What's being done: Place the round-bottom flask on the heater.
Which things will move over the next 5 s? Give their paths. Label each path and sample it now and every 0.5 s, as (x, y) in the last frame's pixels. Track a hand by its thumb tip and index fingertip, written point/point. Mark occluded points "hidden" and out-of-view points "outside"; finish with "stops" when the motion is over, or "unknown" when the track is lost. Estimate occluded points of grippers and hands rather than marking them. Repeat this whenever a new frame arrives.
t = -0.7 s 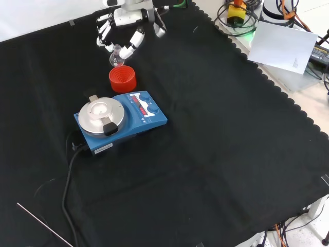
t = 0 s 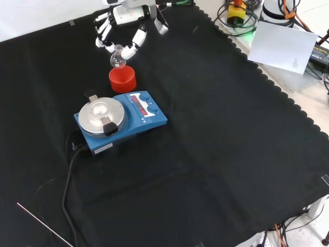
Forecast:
clear round-bottom glass flask: (118, 58) (110, 72) (102, 86) (99, 99) (99, 106) (97, 104) (94, 101) (91, 98) (92, 98) stops
white five-fingered robot hand: (123, 56)/(114, 50) (115, 69)/(105, 64) (108, 83)/(96, 78) (105, 95)/(94, 91) (105, 101)/(94, 98) (103, 101)/(91, 97) (100, 99)/(88, 94) (97, 97)/(86, 92) (98, 96)/(87, 91) stops

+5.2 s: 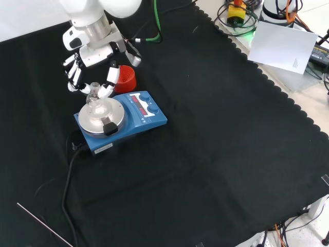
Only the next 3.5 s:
clear round-bottom glass flask: (94, 98) (95, 101) (96, 102) (96, 102) (97, 103) stops
white five-fingered robot hand: (101, 95)/(90, 90) (101, 98)/(90, 93) (102, 99)/(91, 95) (102, 99)/(91, 95) (101, 99)/(90, 96) (104, 102)/(86, 100) (107, 100)/(80, 99) (108, 93)/(77, 92)

